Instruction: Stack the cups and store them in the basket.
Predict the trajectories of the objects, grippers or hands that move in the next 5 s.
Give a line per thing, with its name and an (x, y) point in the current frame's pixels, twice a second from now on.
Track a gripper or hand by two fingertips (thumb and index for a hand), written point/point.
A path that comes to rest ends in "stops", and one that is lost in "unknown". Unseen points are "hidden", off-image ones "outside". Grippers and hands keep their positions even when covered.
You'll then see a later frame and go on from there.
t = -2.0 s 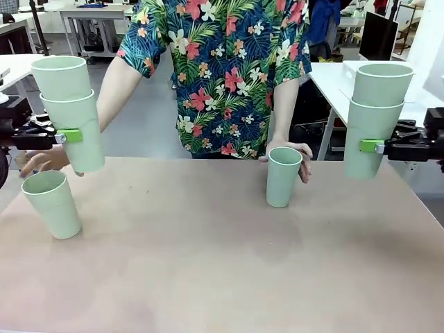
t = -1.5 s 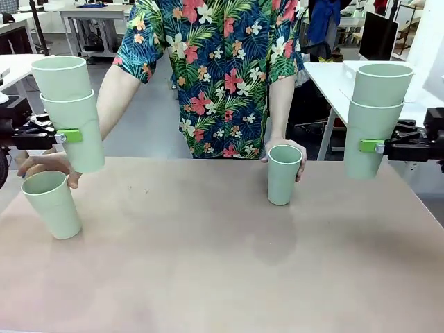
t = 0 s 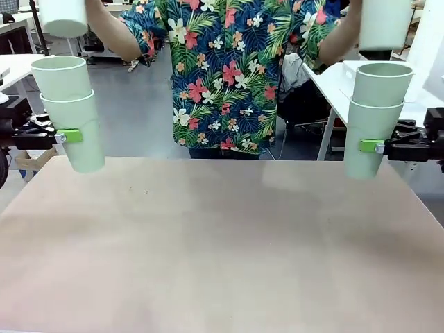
pale green cup: (61, 2) (52, 36) (58, 65) (60, 71) stops
pale green cup: (386, 12) (392, 43) (386, 72) (384, 78) stops
hand on the left: outside (75, 19)/(13, 10) (82, 38)/(19, 14) (114, 75)/(69, 57) (152, 116)/(130, 109) (183, 148)/(178, 151) (180, 151)/(174, 154) (176, 154)/(171, 157) (179, 153)/(173, 156) (189, 152)/(183, 155) (194, 153)/(189, 156)
hand on the right: outside (362, 29)/(434, 6) (354, 57)/(428, 28) (324, 90)/(377, 69) (290, 122)/(315, 114) (262, 146)/(265, 149) (264, 143)/(267, 146) (263, 144)/(266, 147) (261, 145)/(264, 147) (263, 146)/(266, 148) (262, 135)/(264, 138)

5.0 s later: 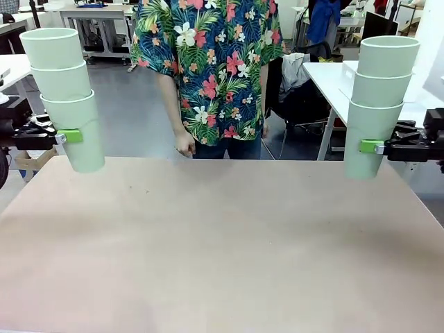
white plastic basket: (380, 85) (380, 85) (380, 85) (380, 85) (380, 85) (380, 85) (380, 85) (372, 82) (361, 80) (357, 79) (349, 77)
hand on the left: (194, 153)/(189, 156) (218, 152)/(213, 156) (251, 143)/(246, 148) (283, 130)/(278, 135) (295, 128)/(290, 132) (299, 126)/(294, 130) (298, 126)/(293, 131) (313, 117)/(308, 122) (340, 94)/(336, 101) (360, 74)/(356, 82) (351, 71)/(347, 80)
hand on the right: (262, 135)/(264, 138) outside outside outside outside outside (350, 76)/(352, 61) (343, 70)/(347, 60) (336, 63)/(343, 57) (335, 58)/(343, 55) (334, 54)/(343, 52)

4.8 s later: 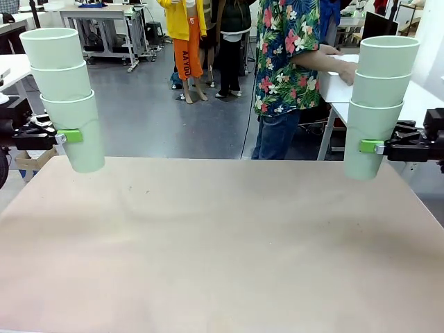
white plastic basket: (357, 78) (339, 74) (323, 80) (288, 103) (251, 119) (229, 123) (227, 128) (228, 140) (224, 169) stops
hand on the left: (359, 73)/(355, 83) (339, 69)/(336, 76) (314, 74)/(312, 82) (250, 98)/(250, 107) (199, 110)/(200, 117) (176, 108)/(180, 114) (172, 108)/(176, 117) (162, 115)/(166, 127) (144, 142)/(148, 158) stops
hand on the right: (334, 56)/(343, 54) (333, 51)/(343, 50) (335, 55)/(343, 54) (325, 74)/(316, 83) (293, 89)/(287, 100) (282, 101)/(277, 110) (284, 108)/(280, 118) (296, 117)/(291, 129) (305, 144)/(298, 156) stops

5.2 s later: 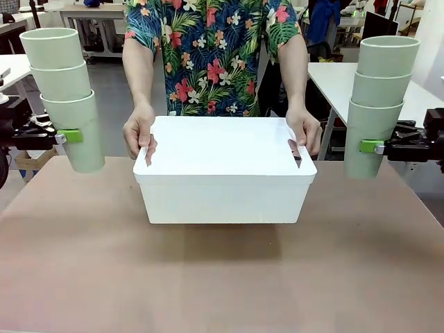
pale green cup: (383, 78) (383, 78) (383, 78) (378, 73) (354, 49) (321, 34) (265, 64) (237, 103) (228, 128) (226, 145) (224, 162)
pale green cup: (377, 106) (377, 106) (377, 106) (372, 102) (351, 79) (323, 65) (276, 91) (252, 123) (245, 142) (245, 157) (245, 171)
pale green cup: (370, 137) (370, 137) (370, 137) (366, 133) (348, 112) (325, 99) (287, 119) (268, 144) (263, 160) (264, 170) (266, 180)
white plastic basket: (225, 169) (226, 172) (227, 172) (226, 169) (226, 170) (227, 170) (229, 169) (230, 169) (231, 168) stops
hand on the left: (144, 144)/(148, 160) (145, 147)/(150, 163) (149, 137)/(152, 153) (153, 125)/(154, 141) (153, 127)/(155, 139) (154, 127)/(156, 138) (158, 127)/(160, 137) (159, 126)/(161, 136) stops
hand on the right: (302, 143)/(296, 155) (306, 148)/(300, 160) (308, 161)/(300, 171) (307, 168)/(297, 174) (308, 169)/(298, 176) (309, 169)/(299, 177) (310, 170)/(301, 178) (311, 169)/(302, 178) stops
robot's right gripper: (357, 133)/(358, 145) (357, 133)/(358, 145) (357, 133)/(358, 145) (356, 133)/(358, 145) (346, 113)/(346, 126) (316, 92)/(311, 104) (282, 118)/(274, 135) (263, 139)/(254, 158) (258, 159)/(251, 179) (258, 175)/(251, 197) (259, 184)/(253, 206)

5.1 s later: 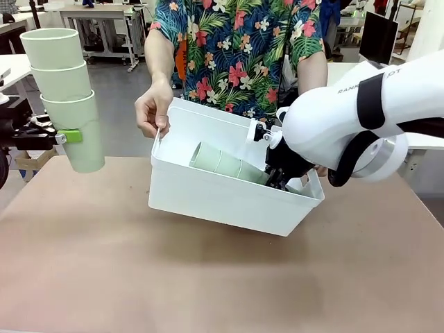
pale green cup: (60, 71) (60, 71) (60, 71) (60, 71) (60, 71) (60, 71) (60, 71) (60, 71) (60, 71) (60, 71) (68, 64)
pale green cup: (224, 165) (224, 178) (222, 193) (221, 197) (220, 193) (220, 187) (221, 184) (220, 184) (210, 188) (198, 193) (189, 196)
pale green cup: (245, 174) (244, 186) (241, 199) (239, 203) (238, 198) (239, 191) (240, 187) (239, 187) (229, 189) (216, 191) (208, 193)
pale green cup: (266, 182) (264, 193) (259, 205) (257, 208) (257, 203) (258, 194) (259, 189) (258, 189) (247, 190) (235, 190) (226, 190)
hand on the left: (162, 126)/(164, 135) (163, 135)/(165, 143) (162, 140)/(164, 148) (160, 141)/(162, 148) (155, 140)/(159, 147) (152, 140)/(157, 147) (151, 140)/(157, 147) (150, 140)/(155, 148) (150, 148)/(157, 155) (150, 158)/(159, 165) (150, 164)/(159, 171)
hand on the right: (314, 168)/(305, 178) (315, 173)/(305, 183) (313, 177)/(303, 185) (311, 175)/(302, 182) (312, 166)/(303, 172) (315, 151)/(306, 158) (317, 143)/(308, 151) (316, 142)/(307, 150) (315, 134)/(308, 143) (314, 125)/(309, 135) (313, 120)/(308, 130)
robot's right gripper: (259, 185)/(254, 207) (263, 186)/(257, 211) (267, 174)/(260, 200) (283, 136)/(274, 157) (318, 90)/(314, 103) (409, 81)/(416, 96) (421, 90)/(430, 106) stops

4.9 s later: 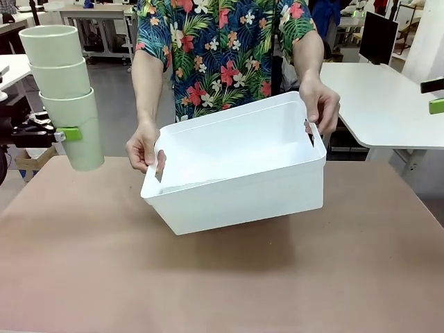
pale green cup: (60, 68) (102, 47) (144, 26) (186, 40) (213, 61) (230, 83) (238, 104) (244, 121) (249, 136) (250, 146) (250, 154)
pale green cup: (68, 97) (101, 78) (135, 58) (171, 69) (196, 86) (211, 103) (218, 119) (224, 133) (229, 145) (231, 154) (230, 160)
pale green cup: (76, 129) (101, 111) (126, 94) (157, 99) (179, 111) (193, 123) (198, 136) (202, 147) (206, 157) (207, 164) (207, 169)
robot's left gripper: (82, 135)/(93, 117) (90, 110)/(99, 92) (132, 101)/(137, 83) (167, 108)/(168, 91) (191, 117)/(191, 102) (203, 133)/(203, 117) (208, 148)/(209, 131) (217, 164)/(217, 147) (218, 171)/(217, 154) (220, 178)/(218, 161) (221, 180)/(219, 162)

